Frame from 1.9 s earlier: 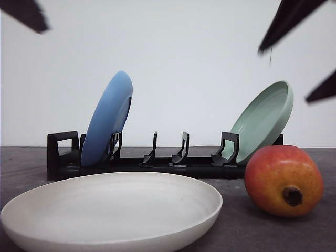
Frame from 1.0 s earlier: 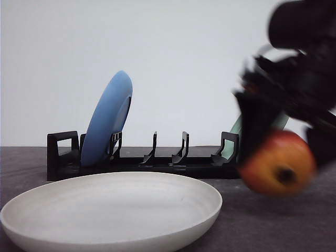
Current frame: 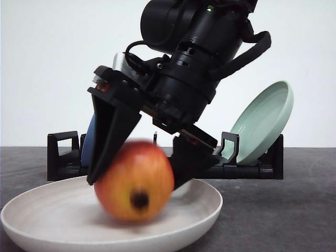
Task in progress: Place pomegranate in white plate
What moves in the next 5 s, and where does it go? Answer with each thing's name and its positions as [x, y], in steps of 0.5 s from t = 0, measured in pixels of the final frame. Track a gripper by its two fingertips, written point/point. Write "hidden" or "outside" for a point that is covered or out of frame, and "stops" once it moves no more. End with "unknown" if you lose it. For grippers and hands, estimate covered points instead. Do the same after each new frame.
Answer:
robot's right gripper: [82, 188]/[139, 207] [119, 112]/[171, 141] outside outside stops

